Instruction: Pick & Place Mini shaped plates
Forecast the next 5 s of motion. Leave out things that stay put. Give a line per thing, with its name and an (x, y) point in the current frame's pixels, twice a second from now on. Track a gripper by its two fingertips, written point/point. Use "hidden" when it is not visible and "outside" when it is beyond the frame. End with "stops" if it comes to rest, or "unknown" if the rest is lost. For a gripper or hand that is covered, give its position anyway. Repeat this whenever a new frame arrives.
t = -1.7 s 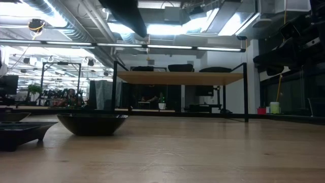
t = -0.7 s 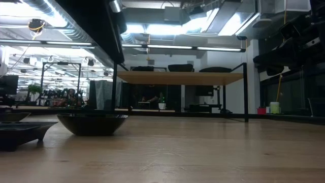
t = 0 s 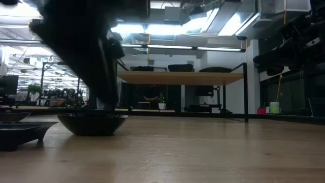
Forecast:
black oval plate: (92, 125) (98, 117) (104, 109) (113, 96) (140, 77) (162, 74) (190, 54) (203, 41) (207, 37) (206, 45) (207, 53)
robot's left gripper: (116, 102)/(108, 100) (105, 131)/(99, 135) (104, 126)/(104, 126) (115, 89)/(115, 89) (141, 68)/(141, 68) (161, 71)/(161, 71) (188, 54)/(188, 54) (210, 23)/(210, 23) (208, 29)/(208, 29) (206, 34)/(206, 34) (211, 45)/(211, 44)

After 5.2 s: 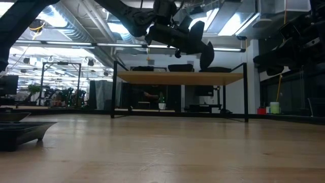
black oval plate: (207, 56) (213, 69) stops
robot's left gripper: (210, 49)/(210, 49) (209, 51)/(210, 51) (214, 46)/(215, 44) (210, 48)/(211, 47) (194, 47)/(195, 45) (156, 48)/(156, 45) (103, 39)/(101, 35) (46, 17)/(42, 10) outside outside outside

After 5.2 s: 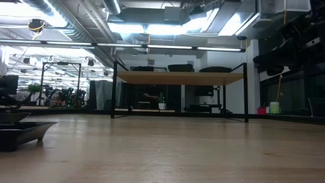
black square plate: hidden hidden hidden hidden hidden hidden hidden hidden hidden (80, 1) (94, 3)

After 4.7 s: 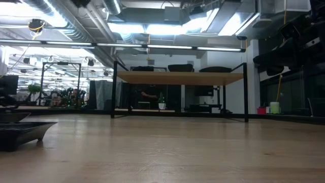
black square plate: (80, 1) (103, 4) (123, 15) (136, 29) (146, 42) (144, 53) (143, 59) (143, 64) (143, 67) stops
robot's left gripper: outside (111, 0)/(111, 0) (129, 23)/(129, 23) (146, 39)/(146, 39) (153, 39)/(153, 39) (148, 54)/(148, 54) (148, 58)/(148, 58) (147, 61)/(148, 61) (145, 61)/(149, 61) (148, 60)/(150, 60) (148, 58)/(150, 59)

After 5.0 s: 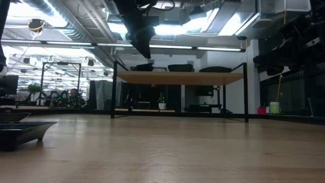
robot's left gripper: (148, 58)/(150, 59) (148, 64)/(150, 66) (150, 65)/(150, 65) (148, 56)/(148, 56) (145, 59)/(145, 59) (145, 60)/(147, 61) (149, 60)/(151, 60) (159, 49)/(161, 48) (156, 21)/(156, 17) (135, 1)/outside (55, 38)/(34, 25)

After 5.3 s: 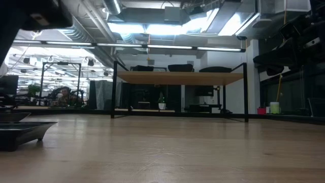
black square plate: (13, 135) (13, 135) (14, 135) (25, 127) (71, 86) (120, 59) (153, 54) (161, 48) (161, 39) (150, 54) (143, 62)
robot's left gripper: outside outside outside outside (54, 70)/(54, 70) (126, 54)/(126, 54) (159, 53)/(159, 53) (171, 57)/(171, 57) (164, 39)/(164, 39) (154, 53)/(154, 53) (147, 61)/(147, 61)

